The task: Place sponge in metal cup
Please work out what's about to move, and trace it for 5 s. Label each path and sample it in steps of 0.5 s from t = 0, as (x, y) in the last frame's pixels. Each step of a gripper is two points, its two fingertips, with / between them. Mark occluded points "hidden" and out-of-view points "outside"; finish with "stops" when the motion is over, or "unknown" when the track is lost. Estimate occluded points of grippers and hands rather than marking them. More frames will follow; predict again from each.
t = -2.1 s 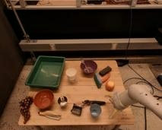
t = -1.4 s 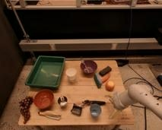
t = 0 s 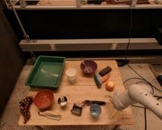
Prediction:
robot's right gripper: (106, 98)/(110, 117) (106, 97)/(110, 116) (106, 94)/(111, 114) (106, 94)/(111, 114) (106, 94)/(111, 114) (110, 87)/(111, 106) (113, 82)/(112, 101) (110, 77)/(106, 94) (108, 64)/(99, 76) (106, 61)/(94, 71) (107, 62)/(95, 71)

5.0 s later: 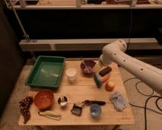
robot's right gripper: (107, 62)/(95, 71) (107, 64)/(96, 73) (107, 64)/(96, 73) (103, 65)/(91, 71) (101, 68)/(89, 73) (101, 72)/(88, 76) (103, 74)/(89, 78) (103, 75)/(90, 79) (101, 76)/(91, 79) (96, 78)/(94, 79) (96, 78)/(95, 78)

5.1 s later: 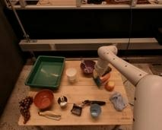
green and blue sponge: (97, 81) (93, 79) (89, 78) (84, 77) (79, 81) (79, 81) (75, 84) (68, 90) (60, 94) (59, 95) (62, 93)
robot's right gripper: (96, 77)/(95, 77) (97, 73)/(96, 73) (91, 71)/(90, 72) (85, 74)/(84, 75) (80, 78)/(79, 79) (80, 78)/(79, 79) (74, 81)/(74, 82) (67, 88)/(67, 88) (59, 93)/(59, 94) (55, 95)/(55, 95) (63, 90)/(63, 91)

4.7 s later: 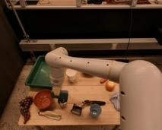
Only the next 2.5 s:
green and blue sponge: (60, 94) (64, 92) (63, 94) (63, 95) stops
robot's right gripper: (58, 93)/(58, 94) (63, 91)/(62, 92) (62, 93)/(62, 94) (61, 94)/(61, 95) (62, 94)/(62, 95) (62, 95)/(61, 96)

